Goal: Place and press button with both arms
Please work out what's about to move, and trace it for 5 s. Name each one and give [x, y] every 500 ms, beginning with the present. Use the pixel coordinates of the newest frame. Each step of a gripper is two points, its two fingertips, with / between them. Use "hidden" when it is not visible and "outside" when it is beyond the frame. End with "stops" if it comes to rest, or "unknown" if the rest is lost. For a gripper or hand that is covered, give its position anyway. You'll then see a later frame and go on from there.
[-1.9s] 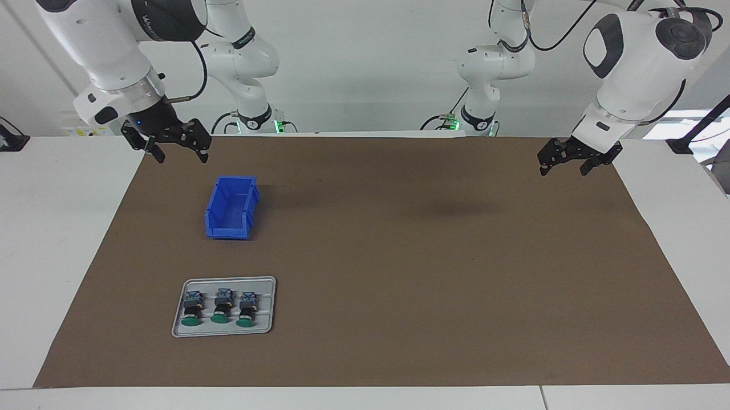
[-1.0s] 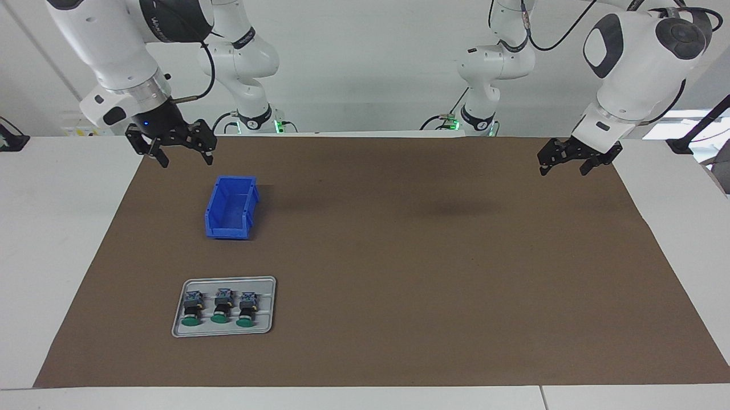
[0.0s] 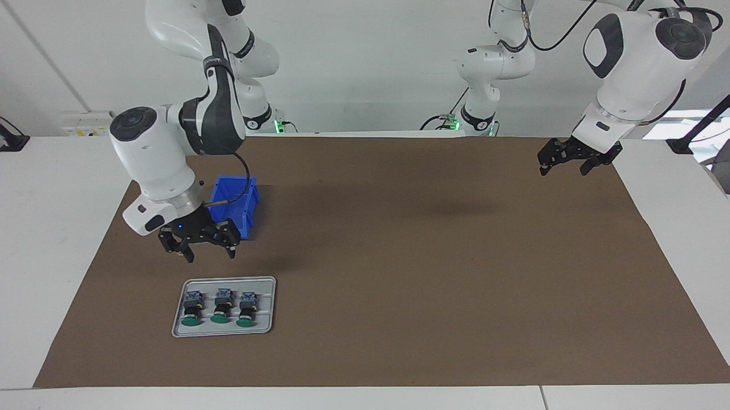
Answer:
robot's right gripper: [194, 260]/[232, 256] [212, 280]/[248, 277] [224, 294]/[258, 288] [215, 305]/[247, 297] [214, 313]/[247, 305] [233, 315]/[265, 310] [233, 318]/[263, 312] [235, 318]/[263, 313] [235, 319]/[257, 315] [237, 319]/[256, 316] [241, 320]/[253, 318]

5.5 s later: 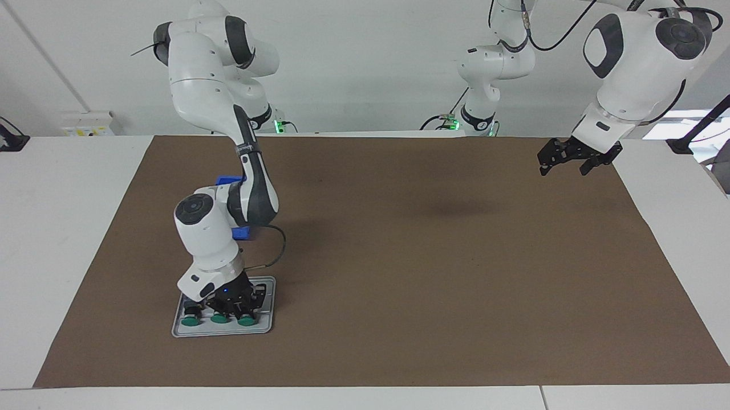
green push button: [248, 307] [228, 290] [253, 267] [291, 243] [328, 221] [363, 205] [382, 209] [381, 221] [376, 222] stops
robot's right gripper: [240, 319]/[253, 317] [223, 299]/[236, 297] [222, 254]/[235, 256] [277, 237]/[287, 243] [320, 221]/[328, 230] [354, 205]/[359, 214] [373, 211]/[377, 220] [372, 221]/[376, 230] [367, 222]/[370, 231] [366, 219]/[369, 232] [358, 209]/[365, 235]

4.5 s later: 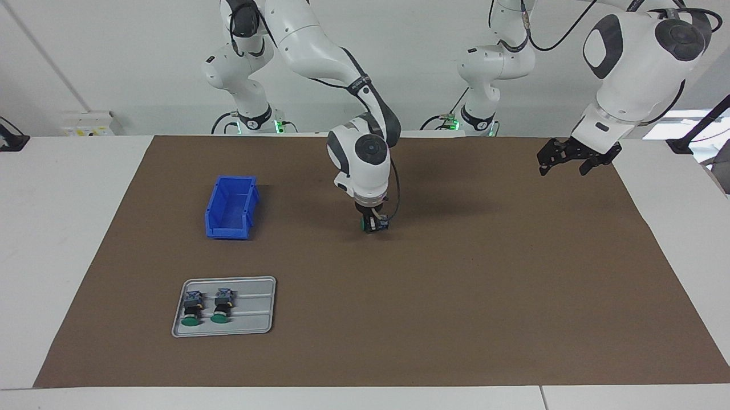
robot's left gripper: [545, 172]/[582, 171] [546, 178]/[577, 166] [528, 183]/[541, 159] [482, 200]/[475, 169] [417, 224]/[407, 195] [383, 234]/[377, 206] [369, 233]/[363, 207] [371, 236]/[365, 211] [366, 236]/[361, 213] [364, 231]/[362, 220] [366, 235]/[363, 223]
robot's right gripper: [366, 219]/[369, 232] [357, 209]/[365, 235] [342, 208]/[357, 233] [308, 213]/[331, 233] [250, 217]/[279, 231] [201, 201]/[236, 209] [169, 167]/[207, 172] [151, 154]/[192, 155] stops

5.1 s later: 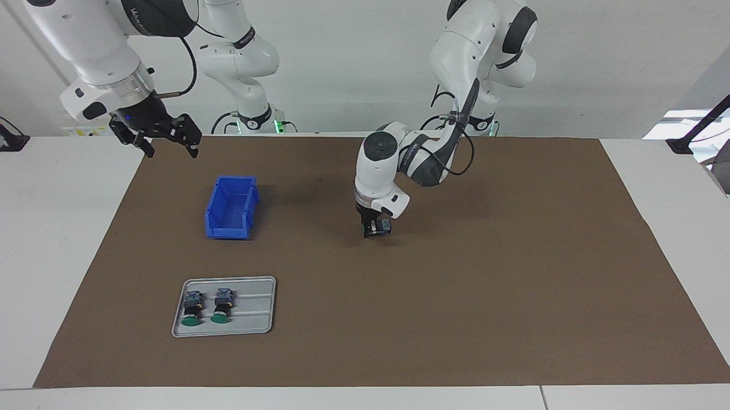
green push button: [378, 227] [380, 224] [370, 223] [365, 224] [363, 225] [361, 226] [362, 228] [363, 231] [364, 237] stops

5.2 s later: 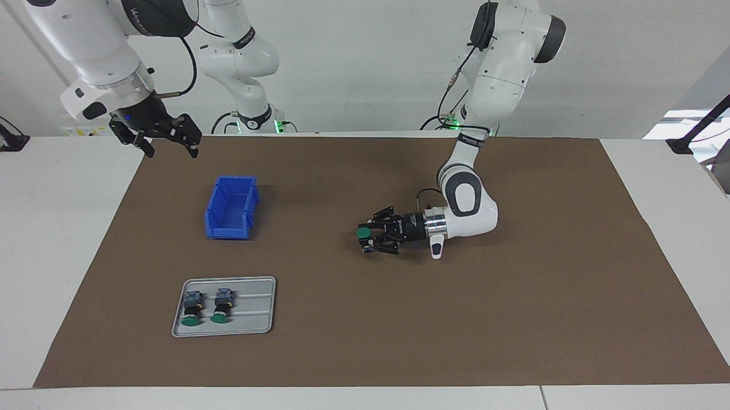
robot's left gripper: [360, 242]/[359, 230] [367, 252]/[365, 224] [374, 249]/[374, 223] [391, 240]/[397, 216] [390, 232]/[403, 209] [382, 219]/[405, 202] [393, 221]/[410, 212] [387, 216]/[390, 215] [377, 232]/[378, 232] [371, 233]/[371, 233] [367, 233]/[367, 233]

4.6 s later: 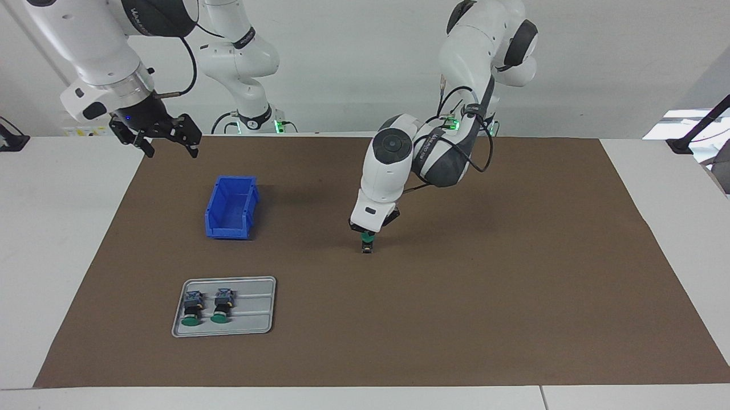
robot's left gripper: [370, 233]/[371, 233] [367, 234]/[367, 234] [368, 235]/[368, 234] [368, 231]/[369, 231] [393, 227]/[410, 219] [486, 214]/[514, 200] [559, 172]/[589, 166] [561, 157]/[595, 152] [549, 160]/[585, 157] [555, 160]/[590, 156] [555, 160]/[591, 156]
robot's right gripper: [153, 154]/[194, 155] [153, 154]/[194, 155] [153, 154]/[194, 155] [153, 154]/[194, 155] [154, 153]/[195, 153] [158, 146]/[199, 144] [187, 160]/[225, 155] [243, 194]/[278, 194] [291, 217]/[324, 214] [316, 222]/[347, 216] [304, 228]/[335, 221]

